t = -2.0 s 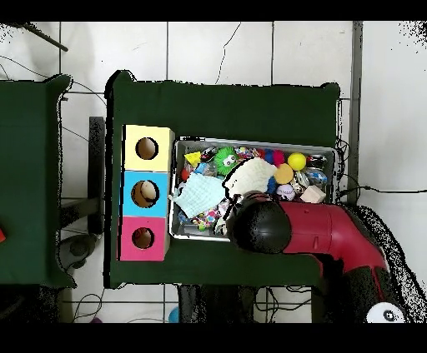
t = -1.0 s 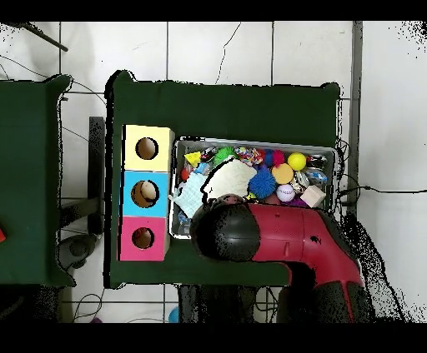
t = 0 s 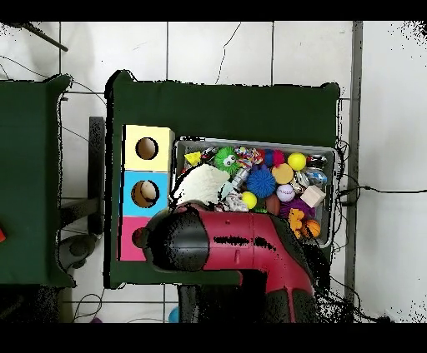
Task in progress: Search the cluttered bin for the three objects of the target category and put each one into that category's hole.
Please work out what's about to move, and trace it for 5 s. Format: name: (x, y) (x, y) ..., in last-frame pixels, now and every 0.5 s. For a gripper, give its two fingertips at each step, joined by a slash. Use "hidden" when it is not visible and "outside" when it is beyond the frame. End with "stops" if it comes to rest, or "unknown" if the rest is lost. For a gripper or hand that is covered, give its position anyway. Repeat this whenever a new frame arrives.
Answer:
gripper: (205, 207)/(205, 207) (202, 209)/(202, 209) (199, 209)/(215, 210) (201, 208)/(218, 210) (232, 204)/(248, 208) (278, 206)/(293, 212) (299, 223)/(313, 229) (294, 238)/(308, 242) (285, 235)/(298, 237) (280, 242)/(293, 243) (276, 244)/(289, 245)

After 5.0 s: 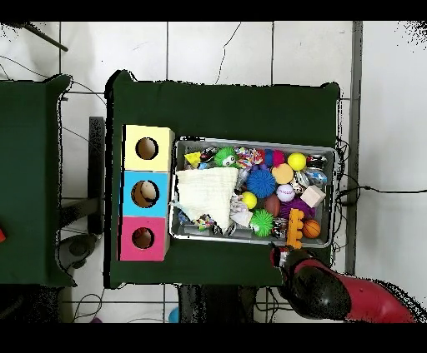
gripper: (277, 244)/(289, 245) (272, 244)/(284, 244) (271, 244)/(284, 245) (268, 243)/(281, 243) (267, 236)/(280, 236) (276, 223)/(289, 223) (289, 206)/(303, 207) (302, 194)/(316, 195) (301, 192)/(315, 193) (292, 192)/(305, 192) (286, 194)/(299, 194)

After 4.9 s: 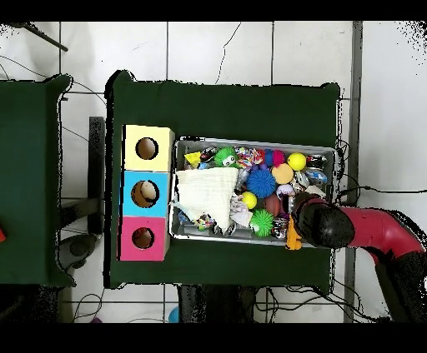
gripper: (287, 194)/(299, 193) (289, 199)/(301, 199) (291, 202)/(303, 202) (289, 203)/(301, 203) (281, 207)/(293, 206) (279, 205)/(291, 204) (283, 206)/(295, 206) (286, 206)/(298, 207) (285, 205)/(296, 205) (287, 206)/(299, 207) (301, 204)/(314, 205)

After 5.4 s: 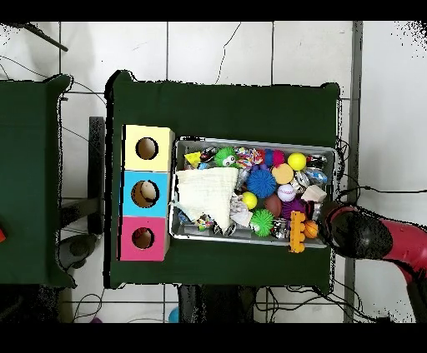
gripper: (307, 201)/(320, 202) (305, 200)/(318, 200) (296, 201)/(309, 201) (285, 205)/(297, 205) (283, 208)/(294, 208) (288, 207)/(299, 207) (292, 205)/(304, 205) (287, 206)/(299, 205) (281, 204)/(293, 202) (283, 203)/(295, 202) (287, 199)/(299, 198)

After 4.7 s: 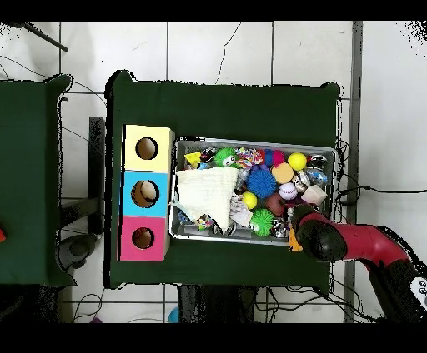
gripper: (285, 200)/(297, 199) (280, 201)/(292, 200) (280, 196)/(291, 195) (289, 196)/(289, 196) (279, 198)/(291, 197) (281, 200)/(292, 198) (280, 213)/(292, 212) (281, 226)/(294, 226) (282, 224)/(295, 224) (272, 222)/(285, 222) (256, 220)/(269, 219)

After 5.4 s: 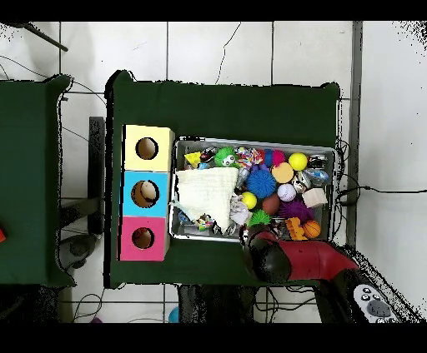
gripper: (249, 225)/(261, 223) (249, 233)/(261, 232) (247, 236)/(259, 235) (245, 237)/(257, 235) (245, 238)/(257, 236) stops

